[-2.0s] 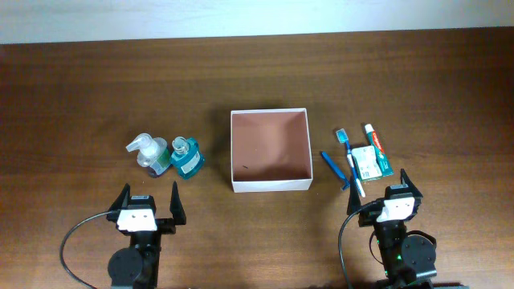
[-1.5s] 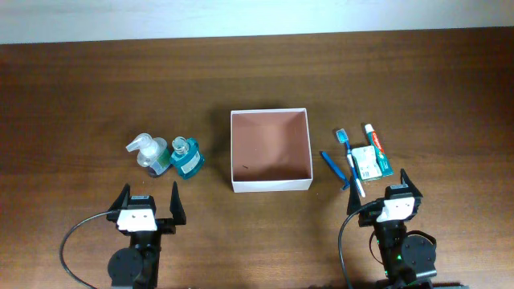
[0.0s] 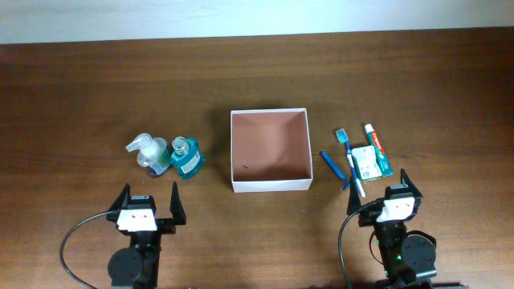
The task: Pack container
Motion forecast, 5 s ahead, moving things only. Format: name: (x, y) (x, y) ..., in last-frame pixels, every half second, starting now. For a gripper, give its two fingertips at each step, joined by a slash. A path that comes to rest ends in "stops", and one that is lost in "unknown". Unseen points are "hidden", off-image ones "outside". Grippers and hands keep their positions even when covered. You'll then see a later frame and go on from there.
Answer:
robot's left gripper: (130, 185)/(174, 183) (134, 184)/(178, 184) (171, 179)/(211, 200) (152, 174)/(198, 197) (146, 138)/(192, 152) (164, 147)/(191, 151) (166, 141)/(191, 143) (162, 138)/(187, 138) (169, 136)/(195, 136) (171, 142)/(196, 142) (171, 144)/(196, 144)

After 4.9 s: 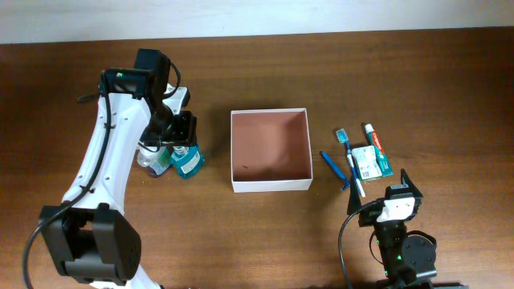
teal mouthwash bottle: (187, 158) (187, 158) (186, 157) (184, 155) (182, 153) (187, 141) (198, 112) (235, 99) (247, 104) (251, 109) (252, 110)
robot's left gripper: (171, 144)/(196, 144) (172, 146)/(195, 145) (174, 150)/(195, 150) (177, 148)/(189, 148) (175, 149)/(187, 149) (178, 129)/(190, 129) (185, 99)/(199, 99) (231, 88)/(244, 94) (239, 90)/(251, 98) (250, 97)/(260, 106) (255, 98)/(263, 107)

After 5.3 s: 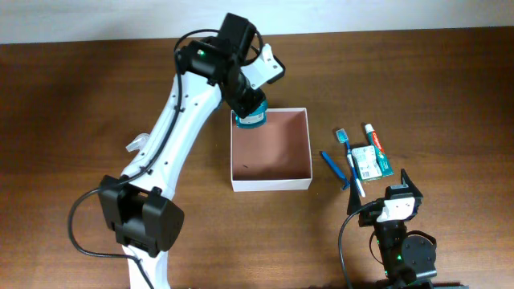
robot's left gripper: (250, 96)/(258, 106) (245, 95)/(253, 104) (247, 101)/(253, 110) (248, 103)/(254, 112) (245, 96)/(259, 118) (241, 66)/(263, 90) (206, 78)/(236, 90) (154, 129)/(197, 140) (119, 163)/(168, 163) (101, 175)/(141, 162) (116, 174)/(116, 174)

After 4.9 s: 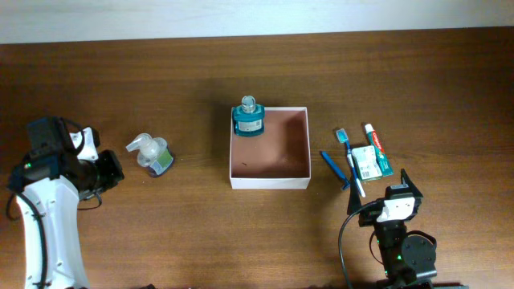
robot's left gripper: (118, 176)/(118, 176) (118, 166)/(118, 166) (126, 161)/(126, 161) (134, 159)/(134, 159) (140, 154)/(140, 154) (144, 160)/(144, 160) (146, 163)/(146, 163) (147, 165)/(147, 165) (147, 167)/(147, 167) (102, 133)/(102, 133) (132, 132)/(150, 131)

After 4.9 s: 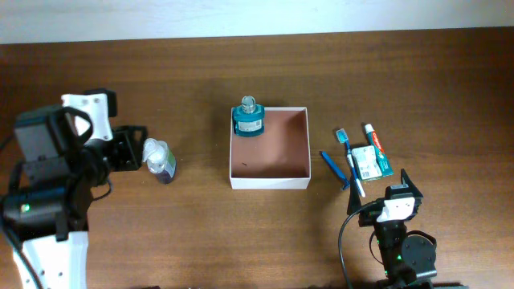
robot's left gripper: (131, 132)/(145, 131) (131, 137)/(152, 135) (136, 140)/(160, 138) (137, 140)/(161, 139) (142, 146)/(164, 144) (144, 148)/(164, 146) (142, 149)/(165, 148) (143, 149)/(164, 148) (148, 154)/(164, 153) (148, 155)/(164, 153) (146, 151)/(162, 149)

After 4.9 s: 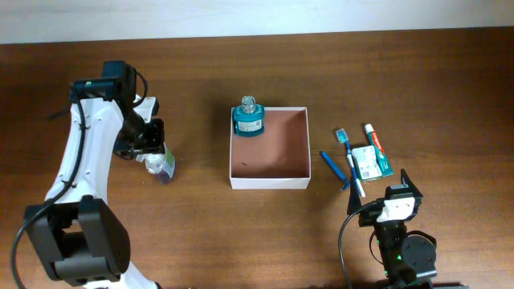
clear soap pump bottle: (159, 161) (183, 144) (211, 136) (232, 133) (238, 132) (239, 134) (239, 132) (239, 134) (239, 140) stops
robot's left gripper: (147, 154)/(163, 152) (154, 129)/(172, 128) (200, 126)/(218, 128) (226, 120)/(244, 121) (229, 118)/(247, 120) (230, 121)/(248, 122) (229, 119)/(246, 118) (229, 122)/(246, 121) (230, 127)/(247, 127) stops

